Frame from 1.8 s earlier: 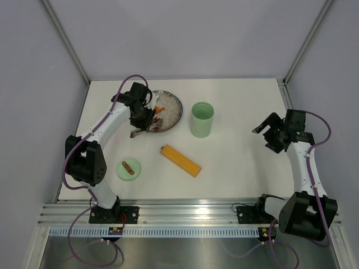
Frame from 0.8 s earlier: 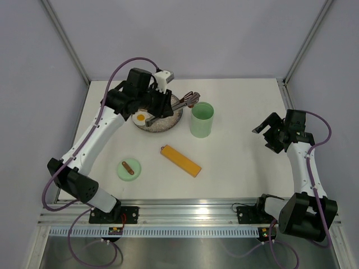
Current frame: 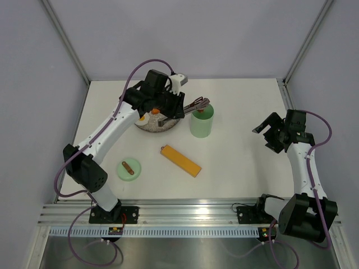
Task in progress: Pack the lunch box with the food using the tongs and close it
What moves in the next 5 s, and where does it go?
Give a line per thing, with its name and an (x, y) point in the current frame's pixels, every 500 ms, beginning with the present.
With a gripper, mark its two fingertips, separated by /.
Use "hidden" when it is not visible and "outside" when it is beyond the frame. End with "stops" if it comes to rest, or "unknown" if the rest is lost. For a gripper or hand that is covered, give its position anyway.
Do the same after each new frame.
metal tongs: (186, 111) (180, 107) (163, 107) (141, 110) (143, 109) (147, 110) (150, 110) (151, 109) (151, 109) (151, 107) (150, 105)
orange chicken drumstick: (157, 110) (157, 110) (157, 110) (157, 110) (157, 110) (157, 111) (158, 111) (158, 111) (160, 112) (160, 109) (161, 104)
robot's left gripper: (179, 113)/(184, 116) (179, 113)/(184, 116) (162, 104)/(166, 106) (137, 115)/(143, 115) (136, 113)/(145, 112) (143, 115)/(151, 113) (145, 116)/(154, 114) (148, 115)/(155, 114) (151, 115)/(156, 114) (149, 111)/(155, 110) (149, 108)/(155, 108)

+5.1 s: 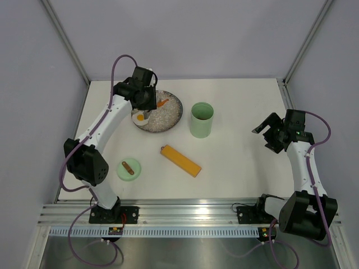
metal tongs: (150, 105) (159, 104) (170, 102) (179, 104) (184, 108) (185, 109) (185, 109) (178, 105) (144, 105) (138, 106) (138, 106)
orange chicken drumstick: (162, 103) (172, 100) (187, 99) (199, 102) (203, 107) (205, 109) hidden hidden hidden hidden hidden
robot's left gripper: (149, 108)/(155, 107) (153, 107)/(159, 107) (165, 105)/(171, 106) (175, 108)/(180, 109) (179, 112)/(185, 112) (180, 112)/(185, 113) (180, 112)/(187, 113) (179, 111)/(183, 111) (138, 107)/(145, 106) (133, 110)/(143, 108) (132, 109)/(143, 108)
robot's right gripper: (254, 131)/(266, 144) (253, 132)/(265, 145) (238, 133)/(250, 145) (231, 130)/(243, 140) stops

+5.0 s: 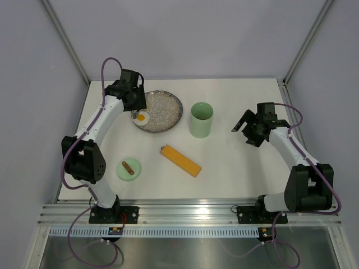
metal tongs: (138, 106) (138, 109) (138, 109) (152, 104) (168, 106) (176, 111) (177, 114) (159, 110) (139, 113) (130, 118) (135, 119)
round beige food piece: (145, 104) hidden (144, 103) (165, 91) (186, 95) (196, 102) (198, 113) (196, 116) stops
robot's left gripper: (132, 109)/(143, 107) (133, 113)/(144, 112) (137, 114)/(141, 113) (150, 105)/(155, 105) (166, 108)/(170, 109) (173, 114)/(177, 115) (174, 116)/(183, 119) (167, 112)/(176, 114) (130, 119)/(141, 119) (123, 125)/(134, 123) (129, 123)/(139, 121)
robot's right gripper: (233, 130)/(246, 141) (233, 130)/(246, 141) (233, 130)/(246, 141) (231, 131)/(243, 142) (214, 123)/(226, 132) (212, 121)/(225, 129) (218, 120)/(232, 129) (221, 120)/(235, 129) (228, 121)/(243, 130) stops

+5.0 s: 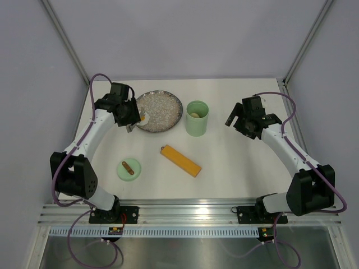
metal tongs: (135, 119) (134, 120) (135, 120) (134, 120) (132, 120) (135, 119) (137, 118) (139, 118) (141, 105) (154, 99) (165, 102)
fried egg: (141, 118) (141, 118) (141, 118) (141, 118) (140, 118) (143, 116) (146, 114) (150, 112) (156, 97) (179, 90) (194, 95)
robot's left gripper: (129, 123)/(139, 121) (127, 126)/(137, 123) (128, 127)/(138, 124) (129, 127)/(137, 125) (128, 127)/(135, 125) (130, 125)/(136, 123) (134, 123)/(138, 122) (138, 120)/(141, 119) (139, 110)/(142, 109) (150, 101)/(153, 100) (169, 109)/(171, 108)

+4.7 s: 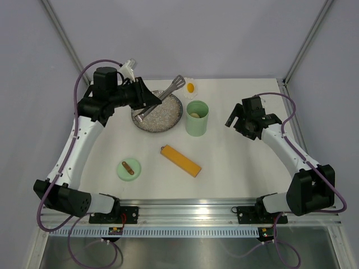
metal tongs: (161, 98) (168, 104) (172, 110) (173, 112) (173, 108) (153, 101) (120, 101) (116, 114) (117, 123) (121, 129) (121, 129)
fried egg: (190, 89) (196, 99) (199, 107) (197, 112) stops
robot's left gripper: (158, 102)/(161, 101) (169, 110)/(171, 110) (169, 114)/(172, 113) (167, 116)/(175, 113) (169, 114)/(172, 114) (151, 96)/(153, 96) (114, 109)/(117, 109) (113, 119)/(116, 118) (109, 128)/(125, 122) (111, 134)/(128, 127) (121, 166)/(133, 158)

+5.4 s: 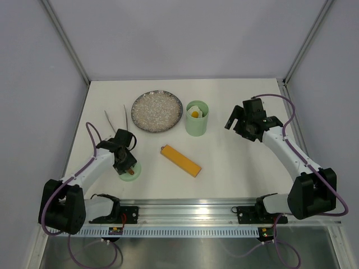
green lid with brown handle: (129, 169) (130, 151) (166, 113) (192, 104) (197, 105) (197, 107) stops
robot's left gripper: (125, 171)/(132, 166) (128, 151)/(131, 150) (166, 109)/(169, 109) (189, 102)/(192, 102) (194, 103)/(197, 104) (195, 104)/(198, 104) (195, 105)/(198, 105) (195, 104)/(201, 105) (194, 104)/(202, 105) (186, 92)/(198, 94) (147, 102)/(159, 100)
robot's right gripper: (227, 127)/(243, 135) (227, 127)/(242, 135) (224, 129)/(240, 137) (223, 128)/(239, 136) (224, 127)/(239, 135) (224, 127)/(240, 135) (224, 127)/(240, 135) (224, 127)/(240, 135) (224, 127)/(240, 135) (213, 102)/(230, 108) (192, 95)/(211, 97)

